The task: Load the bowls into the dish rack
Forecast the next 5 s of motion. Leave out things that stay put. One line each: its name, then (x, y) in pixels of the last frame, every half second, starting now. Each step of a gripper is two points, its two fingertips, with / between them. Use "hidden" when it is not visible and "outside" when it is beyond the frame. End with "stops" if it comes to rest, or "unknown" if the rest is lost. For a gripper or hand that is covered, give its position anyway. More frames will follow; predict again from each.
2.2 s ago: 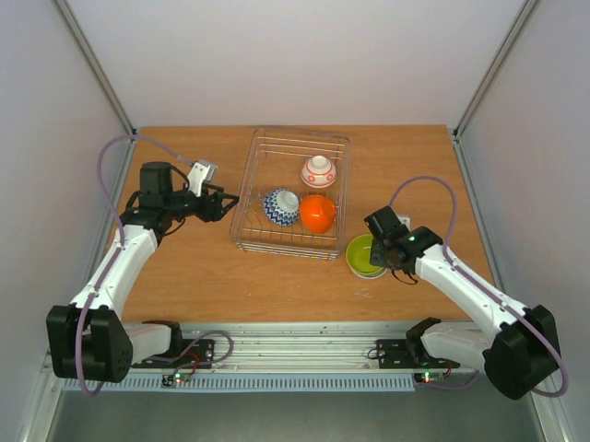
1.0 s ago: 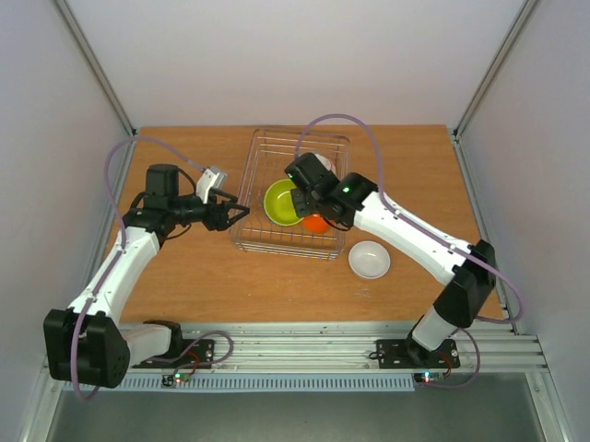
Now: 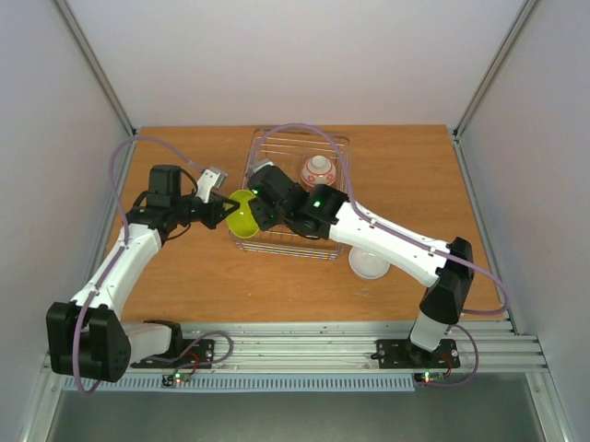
green bowl: (244, 214) (245, 217) (246, 218) (248, 218) (264, 188) (284, 151) (285, 154) (288, 159) (289, 162) stops
robot's left gripper: (238, 202)/(239, 203) (240, 204)/(241, 204) (242, 205)/(243, 206) (242, 205)/(243, 205) (227, 192)/(241, 205) stops
robot's right gripper: (249, 198)/(266, 190) (250, 211)/(279, 198) (239, 222)/(262, 211) (242, 218)/(255, 213) (254, 190)/(272, 186) (265, 154)/(285, 147) (276, 158)/(292, 148) (282, 165)/(295, 153) (280, 170)/(301, 151) (272, 168)/(296, 151) (272, 163)/(303, 150)

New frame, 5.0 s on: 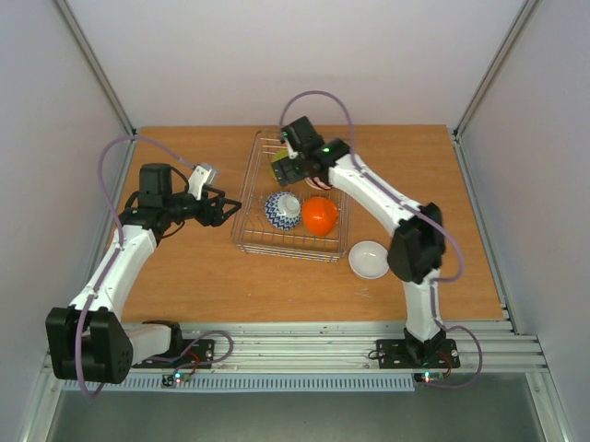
plain white bowl: (369, 260) (369, 260) (370, 261) (371, 263) (367, 267) (345, 240) (320, 207) (278, 210) (254, 214) (252, 217) (254, 223)
robot's left gripper: (224, 191)/(240, 203) (224, 191)/(240, 203) (225, 191)/(240, 203) (226, 191)/(240, 204) (226, 191)/(240, 204) (227, 193)/(241, 205) (236, 199)/(247, 211) (239, 201)/(249, 215) (239, 202)/(247, 212) (241, 204)/(242, 205) (246, 211)/(247, 211)
robot's right gripper: (276, 164)/(307, 152) (333, 190)/(361, 191) (364, 241)/(385, 248) (378, 263)/(389, 268) (380, 266)/(381, 267) (400, 229)/(401, 230) (341, 196)/(342, 196) (284, 191)/(285, 191) (268, 196)/(269, 196) (266, 198)/(267, 198) (259, 195)/(273, 190)

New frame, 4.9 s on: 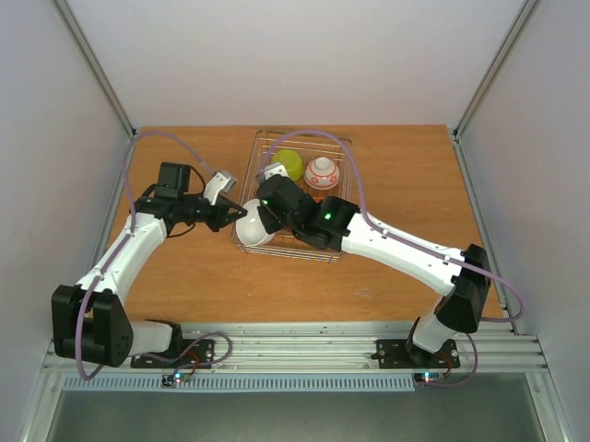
plain white bowl: (254, 223) (252, 222) (248, 218) (246, 217) (248, 218) (248, 218) (257, 199) (282, 183) (295, 179) hidden hidden
robot's left gripper: (246, 210)/(246, 210) (242, 208)/(242, 208) (237, 205)/(237, 205) (237, 205)/(237, 206) (238, 205)/(238, 206) (239, 206)/(239, 207) (235, 200)/(241, 208) (222, 191)/(237, 203) stops
robot's right gripper: (260, 196)/(271, 192) (267, 202)/(293, 196) (248, 220)/(264, 216) (247, 221)/(264, 217) (247, 230)/(266, 226) (244, 225)/(260, 221) (246, 216)/(260, 212) (267, 174)/(288, 166) (287, 178)/(304, 168) (287, 175)/(304, 165) (281, 173)/(297, 162)

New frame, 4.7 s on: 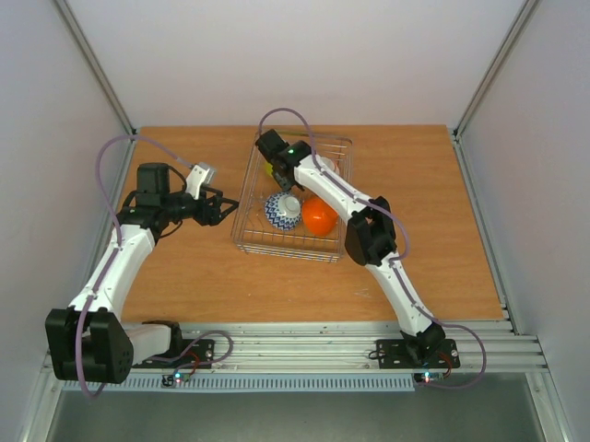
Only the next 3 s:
robot's right gripper: (286, 173)/(302, 162) (283, 173)/(299, 162) (296, 175)/(311, 164) (300, 180)/(315, 168) (298, 182)/(323, 165) (288, 179)/(315, 163) (302, 173)/(308, 171)

